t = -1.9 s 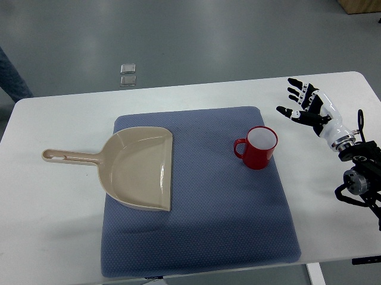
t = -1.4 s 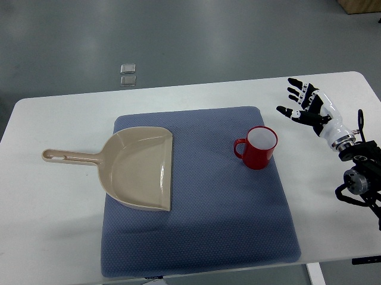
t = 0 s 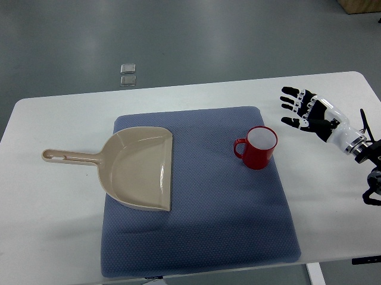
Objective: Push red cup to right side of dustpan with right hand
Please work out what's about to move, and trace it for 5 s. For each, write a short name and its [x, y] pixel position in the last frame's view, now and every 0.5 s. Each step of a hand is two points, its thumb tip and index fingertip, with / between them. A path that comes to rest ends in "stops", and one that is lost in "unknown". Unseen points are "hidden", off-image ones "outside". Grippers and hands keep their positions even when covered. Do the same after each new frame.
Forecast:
red cup: [258, 148] [258, 148] [258, 148] [258, 148] [258, 148] [258, 148] [258, 148] [257, 148] [255, 148] [248, 148] [235, 151]
right robot hand: [282, 120]/[282, 90] [274, 130]/[272, 99] [267, 140]/[262, 108] [261, 150]/[252, 117] [258, 154]/[248, 120] [257, 155]/[249, 121] [254, 157]/[246, 124] [248, 158]/[241, 124] [244, 157]/[238, 125] [237, 156]/[232, 124] [224, 159]/[218, 126]

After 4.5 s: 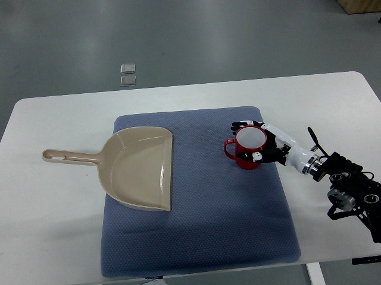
red cup: [248, 148] [235, 151] [216, 154] [201, 160] [189, 163] [185, 165] [183, 164] [182, 166] stops
right robot hand: [237, 156]/[232, 124] [224, 159]/[218, 126] [204, 162]/[198, 129] [190, 170]/[183, 138] [178, 174]/[170, 141] [174, 177]/[166, 143] [172, 176]/[165, 143] [172, 179]/[164, 145] [171, 182]/[163, 147] stops

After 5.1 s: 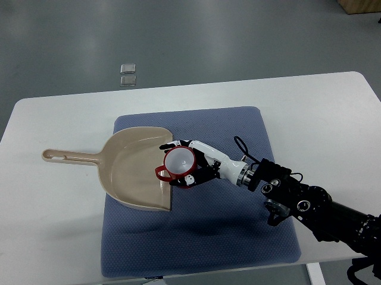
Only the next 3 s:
right robot hand: [170, 183]/[160, 147] [172, 182]/[163, 147] [181, 180]/[172, 145] [191, 177]/[180, 143] [211, 162]/[204, 129] [242, 127]/[245, 96] [271, 91]/[285, 64]

